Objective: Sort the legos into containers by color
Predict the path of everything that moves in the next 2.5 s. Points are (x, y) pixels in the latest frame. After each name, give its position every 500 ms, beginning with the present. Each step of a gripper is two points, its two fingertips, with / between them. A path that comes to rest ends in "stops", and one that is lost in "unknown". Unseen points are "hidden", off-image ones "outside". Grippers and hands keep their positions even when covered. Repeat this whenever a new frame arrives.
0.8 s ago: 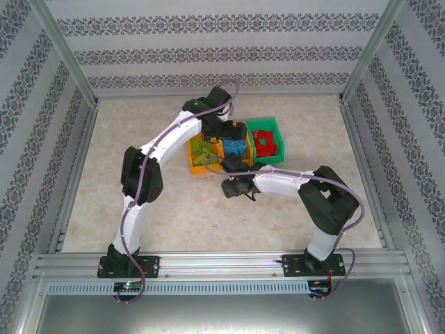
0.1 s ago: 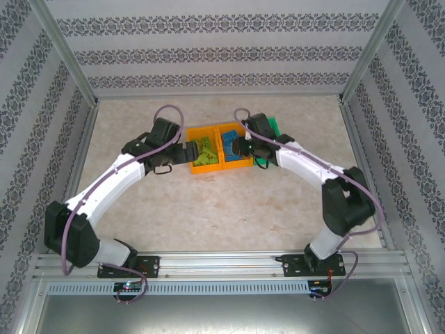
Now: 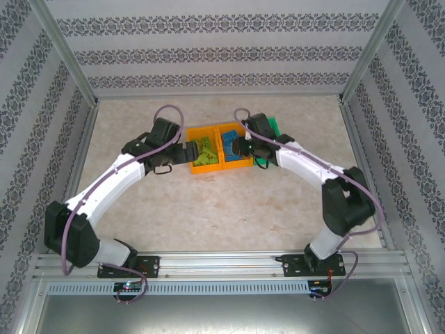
robot's left gripper: (168, 156)/(193, 152) (153, 171)/(179, 167) (134, 173)/(160, 174) (129, 169)/(154, 170) (129, 160)/(153, 159) (131, 159)/(154, 159)
robot's right gripper: (236, 148)/(242, 148) (225, 140)/(244, 144) (275, 144)/(301, 145) (286, 156)/(310, 156) (290, 151)/(314, 152) (290, 150)/(314, 151)

